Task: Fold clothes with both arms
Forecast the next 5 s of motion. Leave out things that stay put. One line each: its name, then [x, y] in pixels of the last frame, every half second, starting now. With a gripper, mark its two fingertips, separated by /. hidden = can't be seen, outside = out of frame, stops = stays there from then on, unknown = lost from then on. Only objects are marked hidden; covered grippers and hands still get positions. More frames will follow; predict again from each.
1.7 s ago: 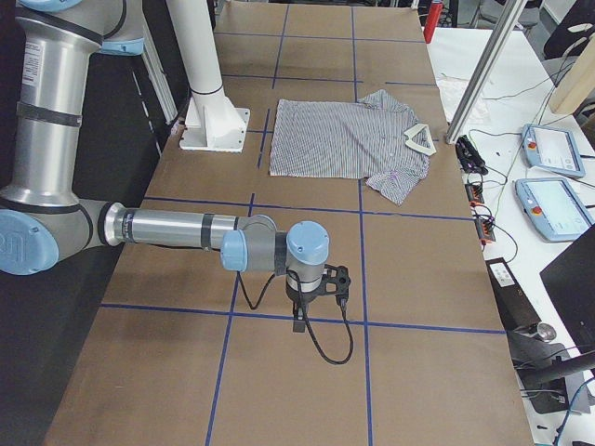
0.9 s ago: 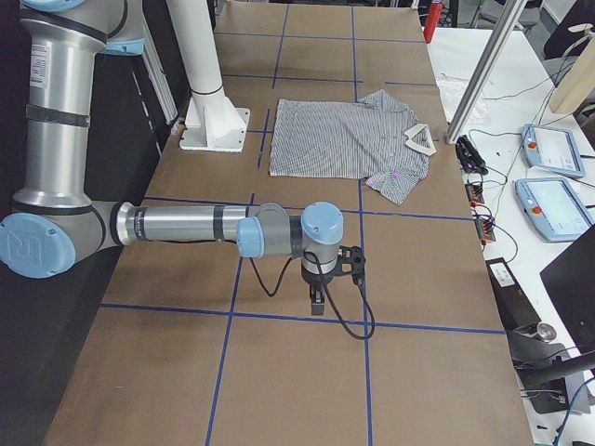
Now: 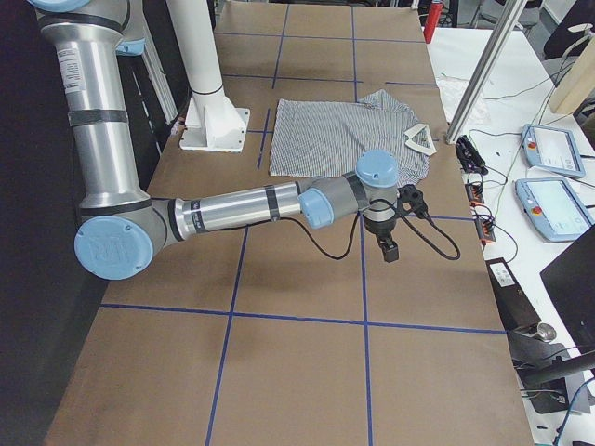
robot's right gripper: [375, 231]/[389, 258] [400, 202]/[409, 224] [406, 183]/[409, 201] [399, 190]/[400, 204] [400, 196]/[400, 209] [398, 196]/[399, 207] [398, 198]/[399, 208] [402, 194]/[402, 194] [398, 160]/[398, 160] [393, 154]/[393, 154] [393, 152]/[393, 152]

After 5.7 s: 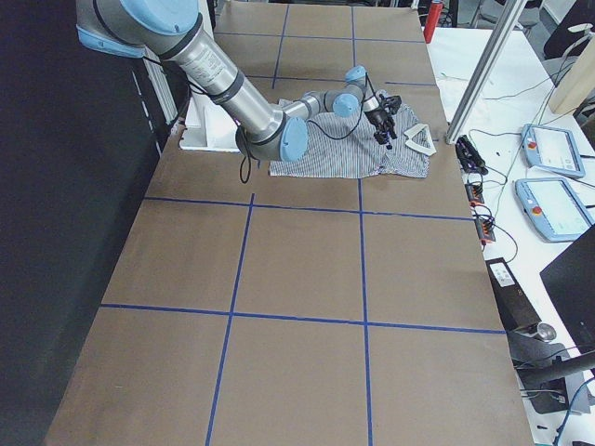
robot's right gripper: [395, 140]/[391, 149] [404, 136]/[402, 151] [409, 148]/[409, 165] [405, 155]/[405, 171] [400, 160]/[400, 174] [396, 165]/[396, 172] [393, 168]/[393, 169] [384, 161]/[384, 161] [379, 158]/[379, 159] [373, 147]/[373, 161] [367, 133]/[368, 150]

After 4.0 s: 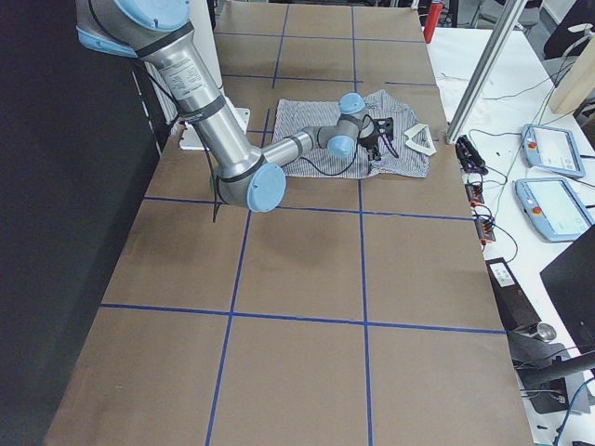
robot's left gripper: outside/[361, 0] outside/[361, 0] outside/[361, 0] outside/[370, 2] [391, 14]/[386, 21] [389, 47]/[385, 54] [378, 76]/[380, 80] [381, 87]/[383, 91] stops
robot's right gripper: [378, 158]/[378, 160] [373, 146]/[373, 161] [367, 132]/[369, 149] [385, 131]/[391, 148] [416, 172]/[430, 194] [414, 220]/[431, 246] [411, 227]/[427, 253] [409, 230]/[425, 257] stops

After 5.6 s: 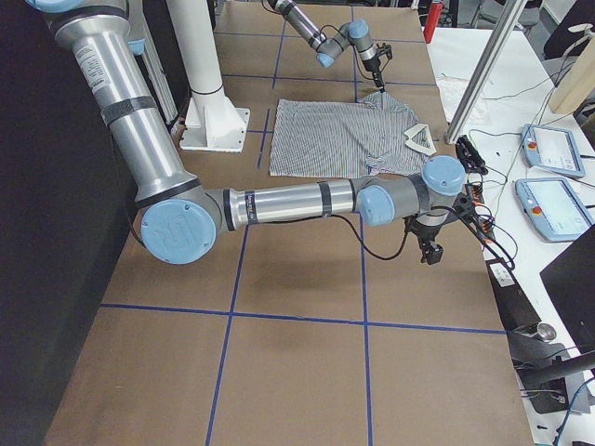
robot's left gripper: [382, 90]/[382, 95] [381, 92]/[382, 95] [382, 93]/[382, 94] [386, 95]/[386, 95] [384, 111]/[384, 111] [383, 116]/[384, 116] [382, 113]/[382, 121] [383, 100]/[380, 111] [371, 87]/[367, 96] [360, 84]/[356, 92] [341, 85]/[337, 92]
robot's right gripper: [408, 233]/[424, 260] [407, 234]/[423, 261] [405, 234]/[421, 261] [405, 234]/[421, 261] [406, 234]/[421, 261] [406, 233]/[421, 260] [407, 229]/[423, 256] [410, 222]/[421, 249] [394, 192]/[399, 218] [364, 175]/[366, 199] [315, 169]/[312, 192]

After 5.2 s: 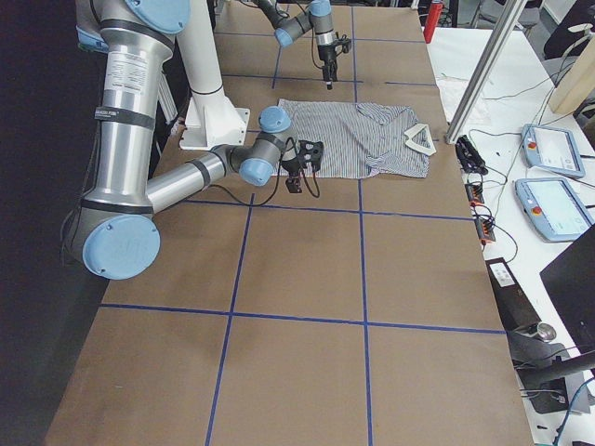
robot's left gripper: [334, 85]/[330, 92] [309, 88]/[308, 92] [294, 96]/[294, 99] [288, 98]/[288, 102] [284, 99]/[284, 103] [283, 101]/[283, 104] stops
robot's right gripper: [304, 169]/[300, 191] [284, 163]/[278, 181] [283, 160]/[276, 175] [286, 153]/[278, 169] [286, 153]/[278, 169] [286, 152]/[278, 169] [286, 153]/[278, 169] [286, 152]/[278, 168] [286, 152]/[278, 168] [286, 153]/[278, 169] [281, 157]/[275, 166]

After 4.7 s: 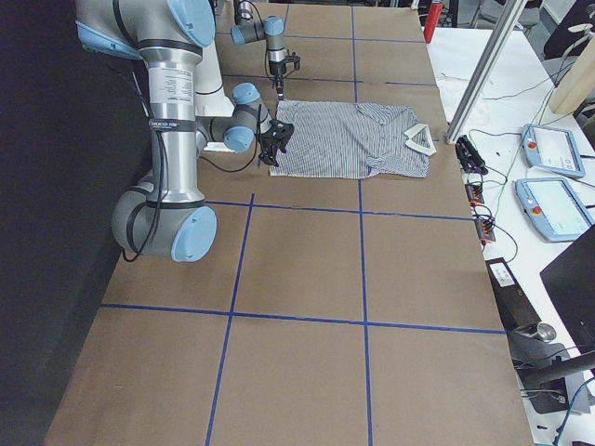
striped polo shirt: [350, 140] [350, 140] [350, 140] [350, 140] [350, 140] [350, 140] [349, 139] [349, 138] [341, 136] [332, 134] [325, 132]
robot's left gripper: [281, 103]/[281, 103] [281, 104]/[281, 104] [281, 104]/[281, 104] [281, 104]/[281, 104] [281, 104]/[281, 104] [281, 104]/[281, 104] [281, 104]/[281, 104] [279, 98]/[279, 98] [263, 59]/[263, 59] [270, 54]/[270, 54] [308, 55]/[308, 55]
robot's right gripper: [285, 153]/[277, 167] [280, 159]/[273, 169] [277, 165]/[271, 174] [277, 168]/[271, 177] [277, 169]/[271, 177] [275, 170]/[270, 178] [273, 174]/[273, 175] [275, 163]/[275, 163] [259, 128]/[258, 128] [263, 115]/[263, 115] [306, 115]/[306, 116]

